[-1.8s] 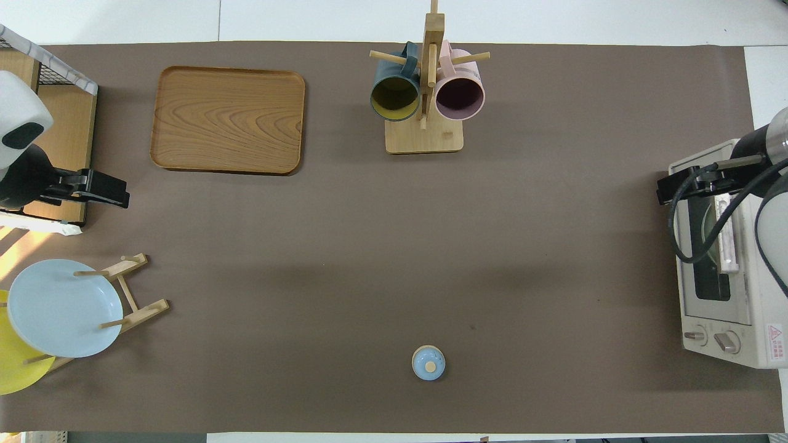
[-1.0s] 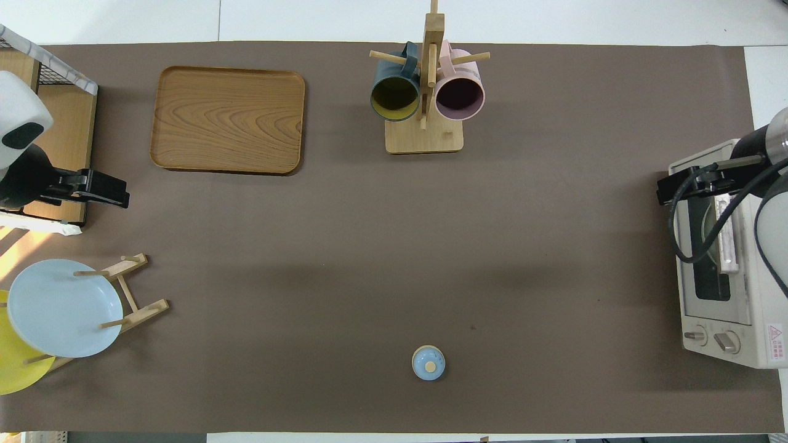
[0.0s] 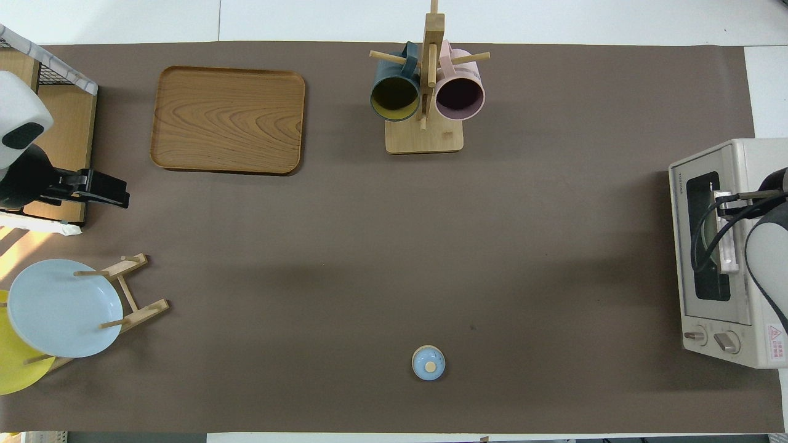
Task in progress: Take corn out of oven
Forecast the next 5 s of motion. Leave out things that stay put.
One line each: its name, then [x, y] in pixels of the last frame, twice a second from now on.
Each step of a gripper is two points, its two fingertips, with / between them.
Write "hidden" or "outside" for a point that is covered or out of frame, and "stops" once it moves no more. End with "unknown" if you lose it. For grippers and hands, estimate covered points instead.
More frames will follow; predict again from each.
toaster oven door with glass window: [710, 236] [710, 236] [709, 236] [696, 236] [671, 237] [651, 238] [641, 240] stops
light green plate: [742, 235] [742, 235] [742, 235] [742, 235] hidden hidden hidden hidden hidden [698, 234] [699, 235]
yellow corn cob: hidden hidden hidden [737, 226] hidden hidden hidden hidden hidden [694, 228] [696, 229]
robot's right gripper: [729, 211]/[729, 211] [733, 220]/[732, 220] [727, 223]/[727, 223] [691, 223]/[690, 223] [637, 223]/[636, 223] [612, 223]/[612, 223] [594, 226]/[594, 226] [593, 227]/[593, 227] [637, 218]/[608, 219] [666, 236]/[647, 235] [656, 240]/[641, 240]

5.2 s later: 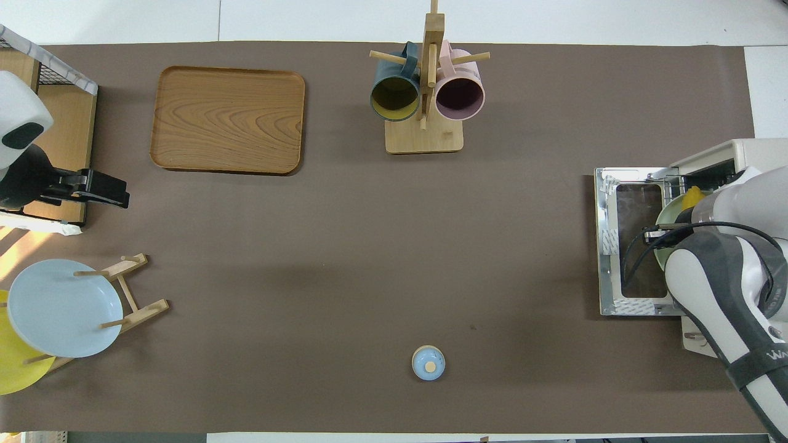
light green plate: [701, 236] [698, 235] [594, 236] [508, 237] [443, 240] [416, 242] stops
yellow corn cob: [698, 230] [698, 232] hidden [484, 235] [450, 239] [420, 243] stops
robot's left gripper: [120, 198]/[57, 197] [120, 198]/[57, 197] [120, 198]/[57, 197] [120, 198]/[57, 197] [120, 198]/[57, 197] [120, 198]/[57, 197] [139, 200]/[77, 196] [272, 218]/[217, 205] [399, 243]/[352, 225] [432, 238]/[391, 222] [431, 239]/[391, 223]
robot's right gripper: [654, 241]/[650, 241] [638, 232]/[637, 232] [543, 221]/[542, 222] [417, 236]/[416, 236] [376, 233]/[375, 233] [383, 216]/[362, 210] [494, 183]/[456, 178] [564, 215]/[553, 214] [579, 234]/[579, 234] [589, 236]/[589, 236] [597, 235]/[596, 235]

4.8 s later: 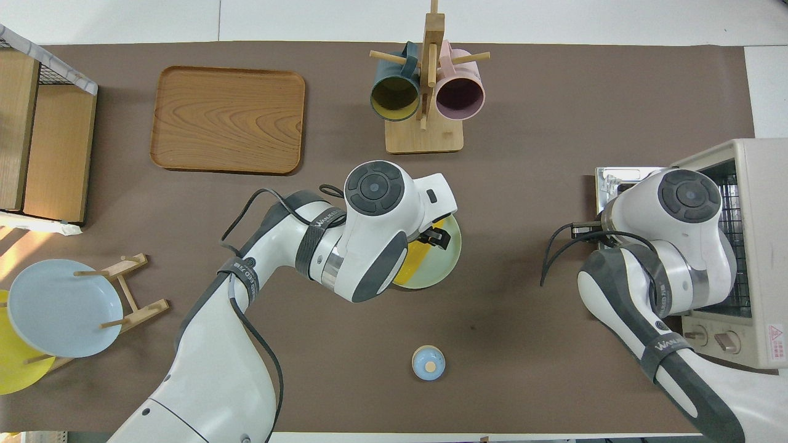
toaster oven door with glass window: [638, 241] [647, 240] [687, 236] [708, 236] stops
yellow corn cob: [417, 244] [417, 244] [417, 243] [409, 232] [309, 175] [253, 152] [225, 124] [222, 117] stops
robot's left gripper: [431, 237]/[390, 222] [433, 246]/[394, 230] [430, 246]/[401, 235] [424, 237]/[400, 230] [327, 177]/[301, 176] [245, 139]/[220, 141] [233, 115]/[210, 117] [233, 116]/[209, 118] [232, 104]/[191, 107] [193, 95]/[144, 103] [132, 142]/[71, 153]
robot's right gripper: [591, 236]/[591, 236] [628, 228]/[628, 228] [694, 224]/[694, 224] [734, 228]/[726, 229] [736, 212]/[688, 218] [731, 193]/[668, 205] [717, 188]/[654, 198] [716, 189]/[653, 199] [719, 201]/[656, 210] [736, 199]/[672, 206] [742, 196]/[678, 203]

